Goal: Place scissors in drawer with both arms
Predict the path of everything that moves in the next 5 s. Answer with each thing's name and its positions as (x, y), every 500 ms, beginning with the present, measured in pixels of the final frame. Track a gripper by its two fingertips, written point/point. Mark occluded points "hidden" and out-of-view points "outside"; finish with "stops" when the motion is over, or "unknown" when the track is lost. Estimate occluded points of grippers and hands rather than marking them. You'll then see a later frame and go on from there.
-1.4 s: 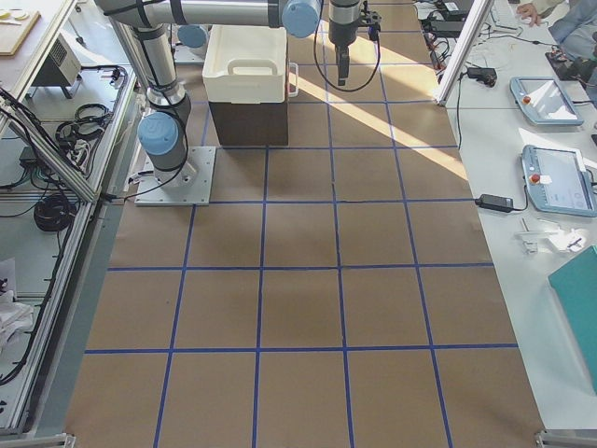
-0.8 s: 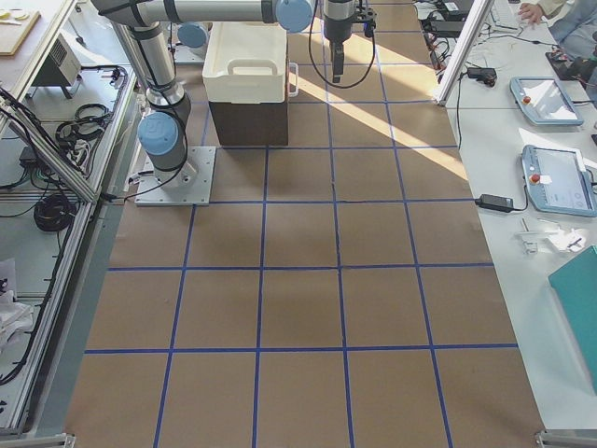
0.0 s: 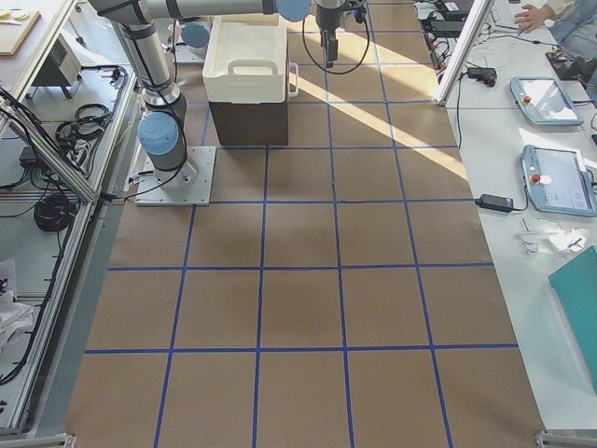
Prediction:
wooden drawer with white handle: (264, 84) (264, 84) (264, 84) (264, 84) (264, 84) (264, 84) (264, 84) (266, 84) (267, 84) (269, 84) (277, 84)
robot's left gripper: outside outside outside outside outside outside/(335, 3) (353, 10)/(337, 11) (352, 14)/(336, 15) (350, 18)/(336, 18) (349, 19)/(337, 19) (347, 19)/(341, 19)
robot's right gripper: (325, 49)/(330, 68) (308, 43)/(323, 57) (308, 54)/(329, 64) (303, 66)/(326, 73) (299, 69)/(323, 74) (297, 71)/(320, 76) (295, 76)/(318, 81) (295, 80)/(317, 86) (296, 84)/(318, 90) (299, 83)/(322, 88) (306, 81)/(328, 85)

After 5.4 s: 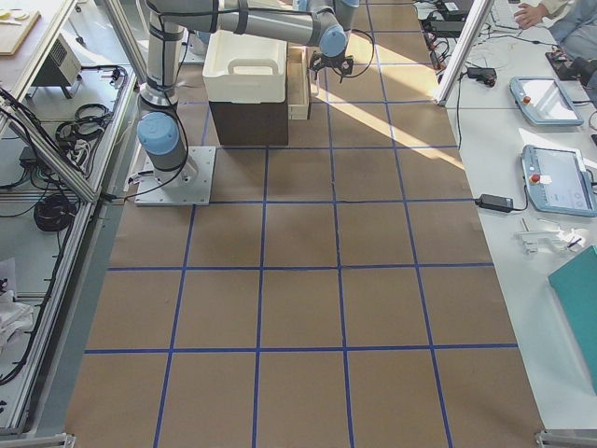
wooden drawer with white handle: (285, 84) (293, 83) (295, 84) (297, 84) (297, 84) (298, 84) (302, 84) (307, 84) (310, 84) stops
robot's left gripper: (350, 17)/(344, 17) (356, 9)/(349, 9) (357, 3)/(350, 3) (356, 3)/(349, 3) (355, 4)/(348, 4) stops
robot's right gripper: (316, 80)/(338, 83) (325, 78)/(348, 81) (332, 81)/(354, 83) (333, 79)/(356, 82) (323, 83)/(346, 87) (326, 84)/(349, 88) (332, 83)/(354, 86) (336, 86)/(359, 87) (341, 83)/(364, 85) (344, 83)/(367, 84) (345, 74)/(369, 79)

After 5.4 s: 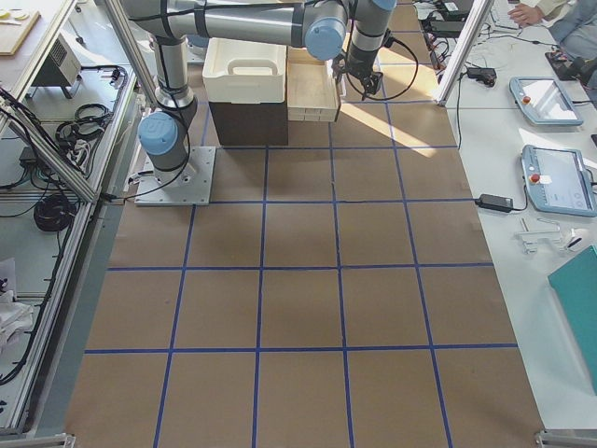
orange-handled scissors: hidden hidden hidden hidden (314, 57) (313, 59) (310, 63) (308, 67) (308, 75) stops
robot's left gripper: (355, 10)/(348, 10) (352, 17)/(345, 17) (344, 29)/(336, 29) (330, 47)/(323, 47) (322, 57)/(314, 57) (316, 61)/(308, 61) (314, 66)/(306, 65) (312, 69)/(304, 69) (314, 69)/(305, 69) (321, 60)/(303, 61) (329, 32)/(313, 40)
robot's right gripper: (339, 83)/(363, 98) (331, 83)/(345, 103) (328, 67)/(334, 87) (324, 55)/(327, 75) (320, 45)/(321, 64) (315, 38)/(316, 57) (310, 33)/(311, 52) stops

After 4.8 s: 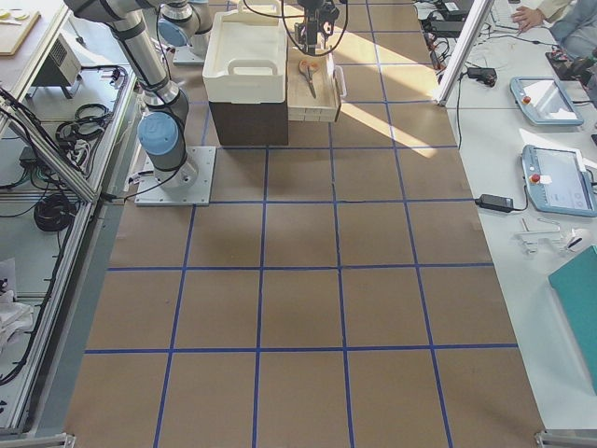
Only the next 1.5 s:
robot's left gripper: (322, 49)/(306, 54) (334, 13)/(322, 24) outside outside

